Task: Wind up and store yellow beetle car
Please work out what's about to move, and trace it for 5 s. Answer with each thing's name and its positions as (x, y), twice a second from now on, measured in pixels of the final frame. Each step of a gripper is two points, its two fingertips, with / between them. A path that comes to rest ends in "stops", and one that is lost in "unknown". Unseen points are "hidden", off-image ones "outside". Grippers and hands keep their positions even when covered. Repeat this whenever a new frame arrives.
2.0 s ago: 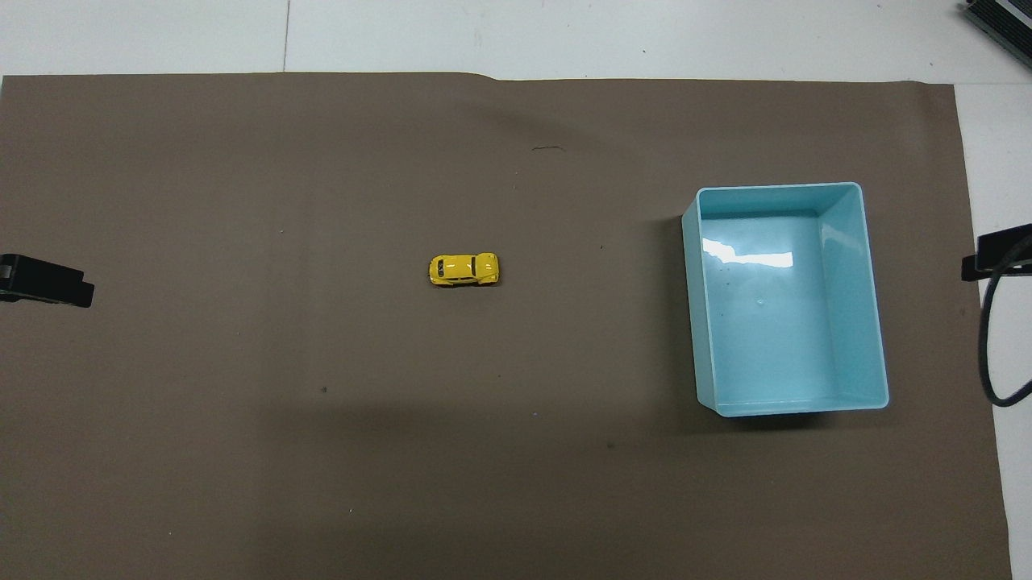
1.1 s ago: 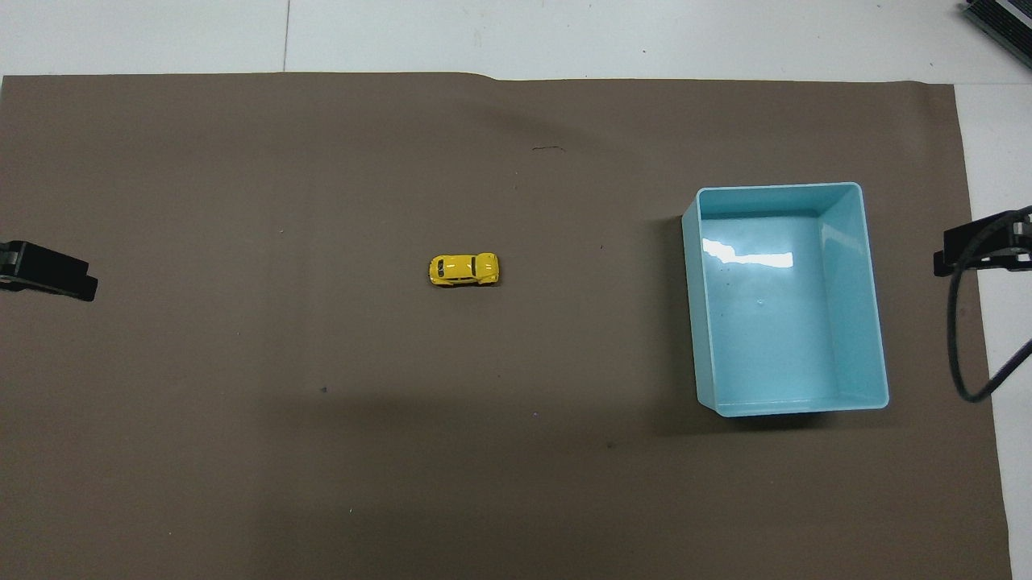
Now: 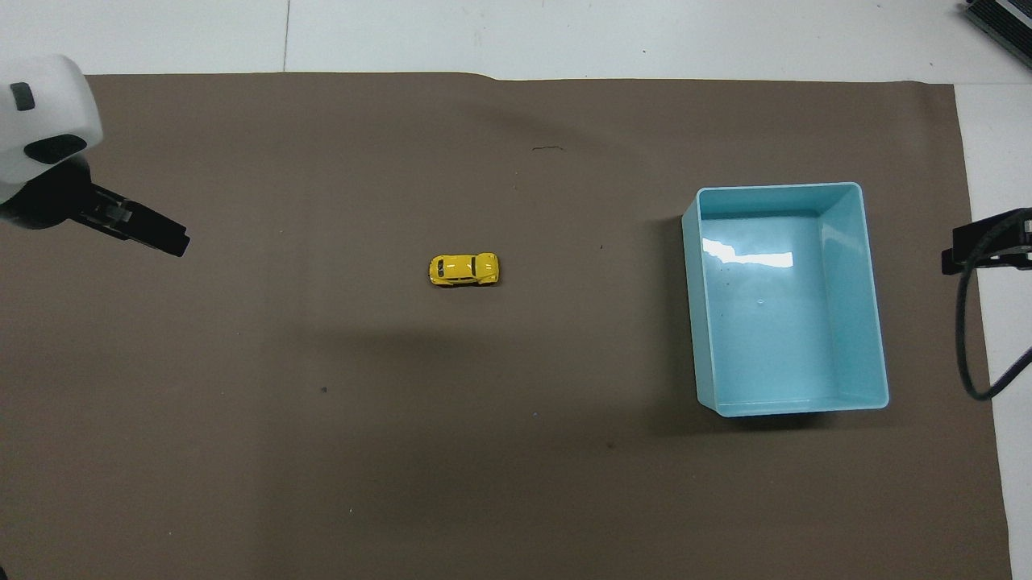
yellow beetle toy car: (464, 269) (464, 269) (464, 269) (464, 269) (464, 269) hidden hidden hidden hidden (423, 275) (402, 275)
robot's left gripper: (176, 243)/(98, 216) (218, 240)/(168, 182) (272, 241)/(252, 174) (353, 259)/(346, 198) (398, 277)/(393, 217) (467, 299)/(459, 244) (465, 295)/(457, 251) (460, 280)/(455, 254) (453, 290)/(448, 265) (424, 290)/(421, 265) (396, 287)/(394, 261)

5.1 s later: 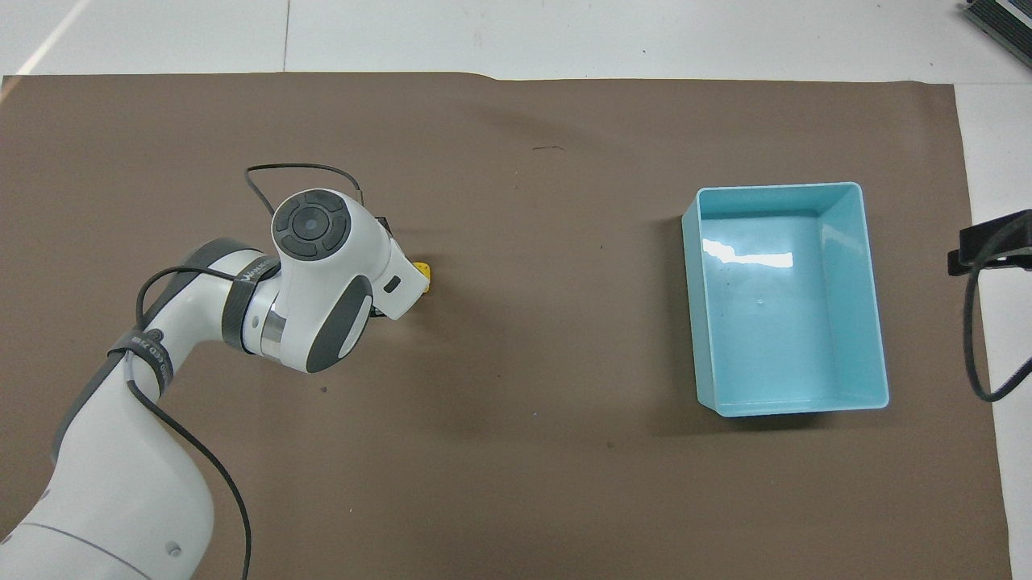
yellow beetle toy car: (397, 275) (377, 275) (381, 275) (481, 285) (648, 301) stops
robot's left gripper: (391, 286)/(389, 260) (369, 282)/(369, 256) (364, 281)/(365, 251) (363, 277)/(360, 218) (344, 269)/(312, 214) (274, 240)/(208, 207) (182, 225)/(102, 208) (91, 252)/outside (81, 269)/outside (69, 275)/outside (69, 283)/outside
robot's right gripper: outside/(959, 263) outside/(959, 263) outside/(959, 264) outside/(959, 264) outside/(958, 264) outside/(955, 265) outside/(959, 266) outside/(970, 311) outside/(970, 330) outside/(983, 358) (887, 275)/(864, 361)

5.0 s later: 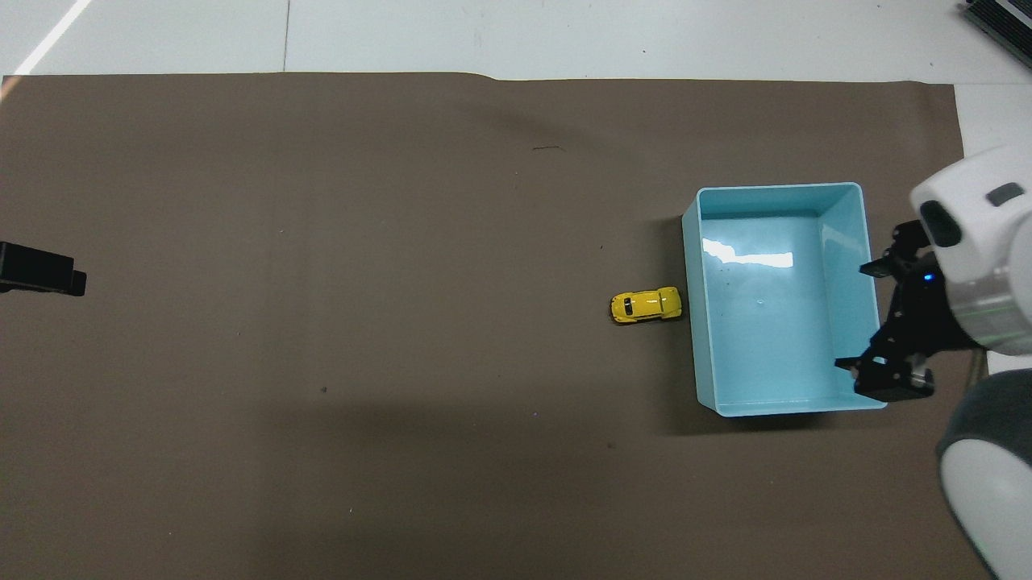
yellow beetle toy car: (647, 304) (647, 304) (647, 304) (647, 304) (649, 304) (663, 296) (722, 292) (784, 312) (778, 318) (765, 316) (763, 316)
robot's right gripper: (868, 274)/(848, 359) (720, 253)/(713, 326) (664, 271)/(660, 333) (651, 284)/(649, 342) (642, 295)/(641, 333) (654, 278)/(653, 308) (722, 271)/(723, 306) (791, 304)/(794, 336) (771, 304)/(773, 333) (764, 297)/(767, 337) (791, 264)/(794, 326)

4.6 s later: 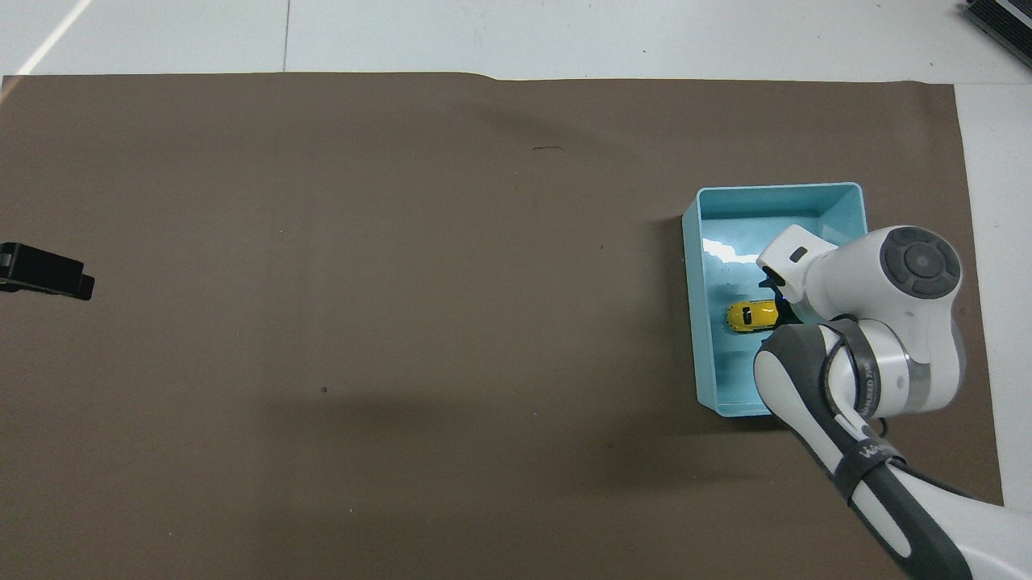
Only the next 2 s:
robot's right gripper: (765, 287)/(768, 337) (805, 258)/(807, 323) (872, 266)/(837, 331) (948, 306)/(867, 337) (998, 315)/(906, 314)

